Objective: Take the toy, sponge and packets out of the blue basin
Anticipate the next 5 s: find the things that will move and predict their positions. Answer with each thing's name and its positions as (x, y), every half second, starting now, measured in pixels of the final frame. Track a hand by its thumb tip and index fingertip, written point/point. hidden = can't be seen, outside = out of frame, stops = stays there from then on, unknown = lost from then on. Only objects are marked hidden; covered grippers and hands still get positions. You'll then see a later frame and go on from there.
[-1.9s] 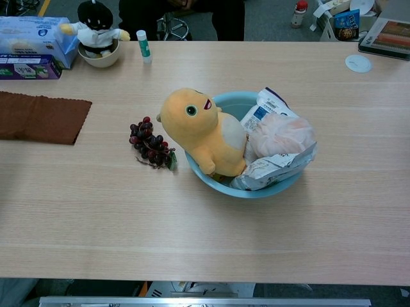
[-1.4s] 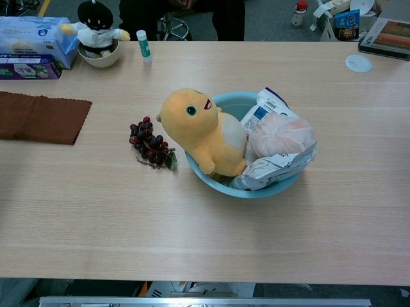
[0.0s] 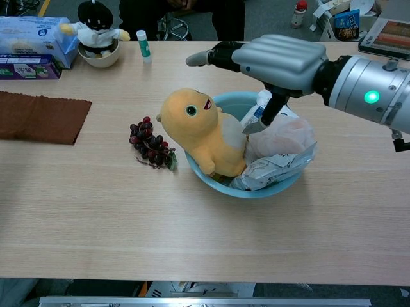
yellow plush dinosaur toy: (205, 132) (210, 135) (217, 140) (238, 75) (285, 18) (266, 31) (216, 57) (196, 63) (197, 69) stops
pink mesh bath sponge: (281, 138) (284, 140) (289, 143) (289, 142) (289, 142) (289, 142) (289, 142) (289, 142) (289, 142) (283, 142) (276, 134)
crumpled printed snack packet: (274, 169) (277, 172) (282, 176) stops
white packet with blue label: (254, 132) (256, 135) (260, 139) stops
blue plastic basin: (246, 145) (248, 147) (252, 151) stops
five-fingered robot hand: (244, 131)/(187, 61) (214, 133)/(173, 83) (194, 131)/(177, 107) (216, 62)/(203, 32) outside outside (259, 44)/(233, 1) (283, 89)/(244, 25) (322, 141)/(268, 84) (309, 154)/(258, 119) (289, 140)/(256, 122)

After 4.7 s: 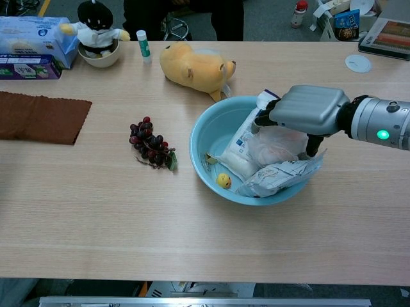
pink mesh bath sponge: (279, 142) (274, 127) (315, 35) (310, 42) (281, 77) (285, 79) (285, 79) stops
crumpled printed snack packet: (281, 176) (281, 176) (281, 176) (281, 176) (281, 176) (281, 176) (281, 176) (273, 172) (271, 122) (289, 47) (290, 39)
five-fingered robot hand: (300, 157)/(253, 132) (279, 126)/(259, 113) (321, 29)/(310, 6) (322, 44)/(301, 0) (315, 90)/(278, 23) (329, 154)/(270, 92) (316, 184)/(251, 130) (287, 182)/(249, 157) (278, 126)/(261, 106) (300, 51)/(284, 15) (301, 33)/(286, 0)

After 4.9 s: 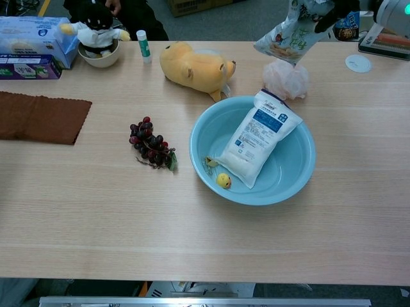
pink mesh bath sponge: (286, 79) (299, 72) stops
crumpled printed snack packet: (298, 28) (258, 81) (263, 88) (265, 91) (265, 91) (265, 91) (265, 91) (265, 91) (263, 91) stops
white packet with blue label: (258, 138) (258, 138) (258, 138) (258, 138) (258, 138) (258, 138) (258, 140) (257, 141) (256, 120) (263, 83) (281, 47)
yellow binder clip: (211, 164) (211, 164) (211, 164) (211, 164) (211, 164) (211, 164) (211, 164) (211, 164) (216, 167) (220, 170) (220, 170)
five-fingered robot hand: (306, 28)/(292, 0) (280, 52)/(261, 0) (293, 97)/(249, 43) (299, 131)/(240, 87) (296, 148)/(232, 117) (287, 150)/(226, 125) (283, 150)/(222, 129) (277, 148)/(230, 133) (276, 125)/(234, 105) (282, 91)/(245, 60) (294, 58)/(271, 20)

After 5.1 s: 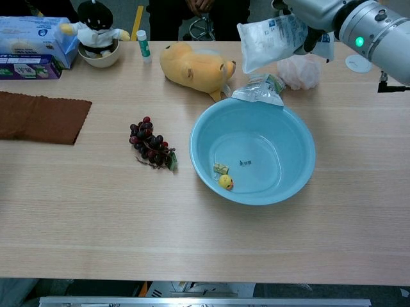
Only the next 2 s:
pink mesh bath sponge: (299, 70) (305, 67) (310, 64) stops
white packet with blue label: (284, 42) (277, 71) (275, 67) stops
five-fingered robot hand: (295, 52)/(275, 14) (290, 65)/(257, 17) (343, 54)/(337, 5) outside outside

